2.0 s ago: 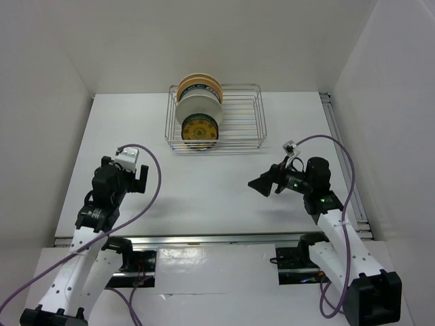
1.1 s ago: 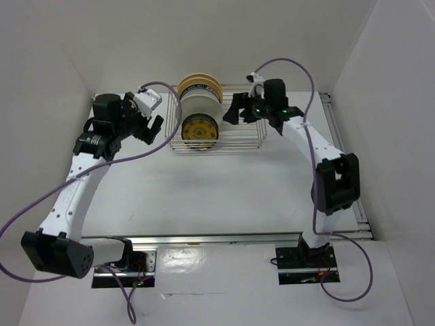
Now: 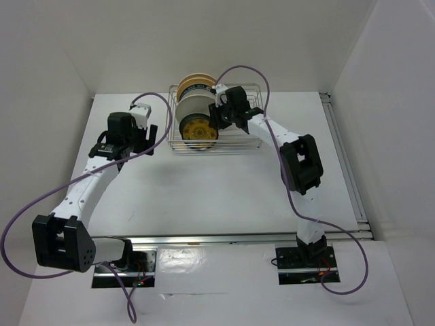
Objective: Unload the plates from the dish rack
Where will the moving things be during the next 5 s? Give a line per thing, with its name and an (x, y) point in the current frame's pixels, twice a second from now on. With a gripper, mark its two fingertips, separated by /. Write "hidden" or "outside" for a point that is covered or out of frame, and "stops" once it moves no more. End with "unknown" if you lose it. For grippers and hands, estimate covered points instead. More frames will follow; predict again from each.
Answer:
yellow patterned plate: (200, 134) (200, 134) (200, 134) (200, 134) (200, 134) (200, 134) (200, 134) (199, 129) (205, 111) (200, 148) (202, 187)
robot's left gripper: (134, 139)/(153, 144) (135, 143)/(154, 148) (135, 143)/(154, 148) (136, 143)/(155, 148) (136, 143)/(155, 148) (136, 145)/(155, 150) (136, 145)/(155, 150) (136, 145)/(155, 150) (135, 144)/(154, 149) (131, 141)/(151, 147) (134, 147)/(153, 153)
robot's right gripper: (209, 125)/(214, 123) (208, 127)/(215, 123) (213, 130)/(215, 129) (214, 129)/(221, 125) (215, 132)/(219, 130) (215, 131)/(218, 129) (213, 131)/(216, 129) (214, 130)/(214, 130) (222, 114)/(222, 114) (219, 143)/(219, 143) (218, 190)/(218, 190)

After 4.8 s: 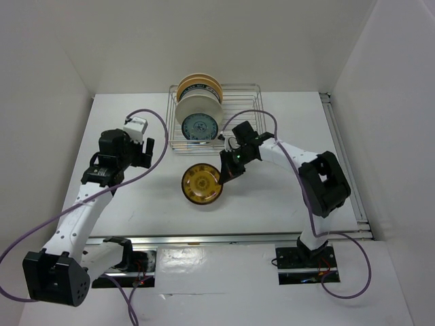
yellow patterned plate: (202, 184) (202, 193) (203, 197) (203, 197) (203, 197) (203, 197) (203, 197) (203, 197) (203, 197) (203, 197) hidden
blue patterned plate: (200, 129) (200, 129) (200, 129) (200, 129) (201, 127) (203, 121) (207, 100) (199, 168) (200, 192) (201, 194) (202, 197)
robot's left gripper: (132, 147)/(152, 153) (139, 142)/(157, 150) (163, 111)/(176, 119) (178, 117)/(188, 127) (186, 123)/(189, 125) (188, 121)/(188, 121) (191, 95)/(191, 95) (183, 162)/(183, 162) (190, 185)/(190, 185) (188, 178)/(191, 182) (184, 177)/(191, 185)
robot's right gripper: (220, 183)/(220, 183) (216, 195)/(223, 193) (215, 169)/(227, 165) (229, 150)/(242, 148) (228, 146)/(241, 143) (228, 145)/(241, 143) (232, 141)/(246, 141) (248, 126)/(264, 129) (246, 141)/(262, 144) stops

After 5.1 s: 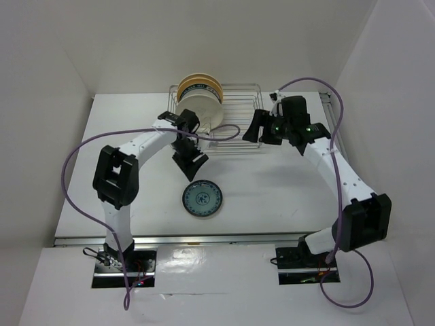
cream plate: (199, 113) (199, 113) (199, 112) (194, 111) (201, 85) (202, 90) (197, 140) (195, 149) (193, 153) (172, 155) (128, 160)
wire dish rack: (215, 118) (215, 118) (215, 119) (208, 124) stops
robot's left gripper: (185, 172)/(192, 180) (150, 108)/(170, 119) (138, 117)/(160, 126) (139, 126)/(161, 133) (142, 127)/(164, 134) (153, 115)/(174, 123) (161, 122)/(180, 130) (174, 136)/(184, 140) (178, 145)/(179, 145) (149, 149)/(150, 149) (109, 164)/(110, 164)
robot's right gripper: (244, 137)/(259, 139) (223, 103)/(236, 100) (207, 110)/(216, 104) (209, 106)/(210, 105) (212, 99)/(214, 98) (224, 85)/(226, 84) (213, 139)/(214, 139) (212, 150)/(213, 150) (210, 149)/(211, 149) (209, 134)/(219, 133) (258, 112)/(270, 115)

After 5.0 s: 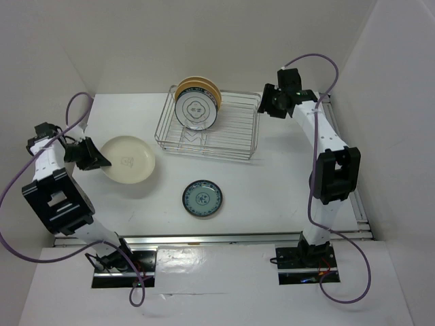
cream plate: (127, 160) (138, 171) (136, 177) stops
white plate with thin dark rim: (196, 110) (196, 110) (197, 109) (198, 107) (198, 107) (198, 107) (198, 107) (198, 105) (206, 107) (232, 134) (245, 171)
robot's left gripper: (109, 164)/(110, 164) (120, 175)/(121, 175) (114, 184)/(120, 181) (111, 186)/(120, 183) (105, 186)/(121, 180) (103, 178)/(121, 174) (104, 179)/(121, 174) (104, 179)/(121, 175) (104, 179)/(121, 174) (105, 173)/(122, 169) (141, 111)/(157, 113)
robot's right gripper: (258, 112)/(270, 115) (258, 125)/(262, 126) (260, 120)/(260, 120) (260, 115)/(262, 115) (239, 100)/(258, 98) (215, 104)/(223, 101) (212, 112)/(218, 110) (215, 111)/(215, 111) (221, 95)/(221, 95) (247, 106)/(247, 106) (265, 186)/(265, 186)

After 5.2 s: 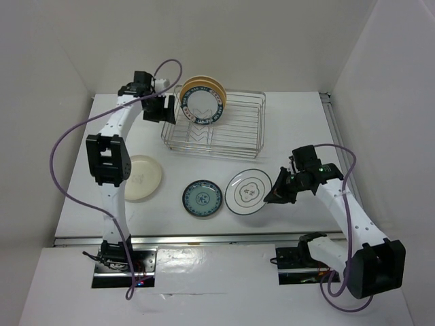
white plate with teal lettered rim: (202, 105) (202, 105) (199, 104) (193, 101) (196, 103) stops
tan plate: (203, 100) (203, 100) (199, 98) (192, 96) (196, 97) (196, 97) (196, 97) (196, 97) (193, 96) (191, 94) (195, 96)
tan plate: (203, 96) (203, 96) (200, 94) (192, 91) (196, 92) stops
robot's left gripper: (159, 121)/(174, 122) (169, 127)/(169, 127) (168, 128)/(168, 128) (166, 128)/(166, 128) (166, 127)/(166, 127) (164, 132)/(175, 130) (154, 116)/(165, 117) (133, 124)/(146, 127) (132, 130)/(145, 132) stops
robot's right gripper: (265, 200)/(265, 200) (269, 201)/(269, 201) (266, 199)/(266, 199) (266, 197)/(270, 203) (270, 179)/(281, 191) (256, 124)/(272, 129) (219, 105)/(225, 105) (213, 101)/(218, 100) (211, 107)/(215, 107) (211, 105)/(212, 105) (214, 107)/(215, 107)

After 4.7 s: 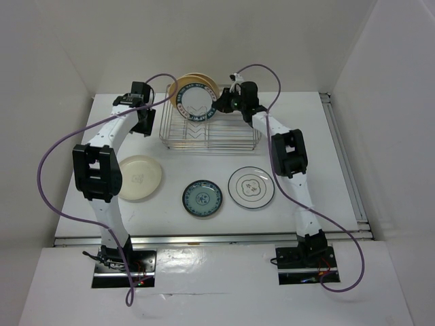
white plate with teal lettered rim: (196, 102) (198, 103) (198, 104) (195, 102) (198, 99) (199, 91) (205, 76) (230, 81) (250, 147) (245, 192) (250, 187)
tan plate: (192, 94) (196, 97) (199, 99) (199, 99) (198, 96) (198, 92) (195, 97) (198, 100) stops
robot's left gripper: (132, 132)/(145, 135) (134, 133)/(146, 135) (134, 133)/(147, 136) (134, 133)/(146, 136) (134, 133)/(146, 136) (135, 133)/(147, 136) (140, 119)/(153, 121) (148, 118)/(161, 120) (154, 120)/(167, 122) (168, 131)/(168, 131) (167, 133)/(167, 133)
robot's right gripper: (212, 106)/(213, 106) (214, 105)/(218, 105) (216, 109)/(218, 109) (211, 105)/(215, 105) (214, 109)/(214, 109) (214, 103)/(214, 103) (219, 91)/(219, 91) (249, 75)/(249, 75) (271, 157)/(271, 157) (263, 197)/(263, 197) (269, 194)/(269, 194)

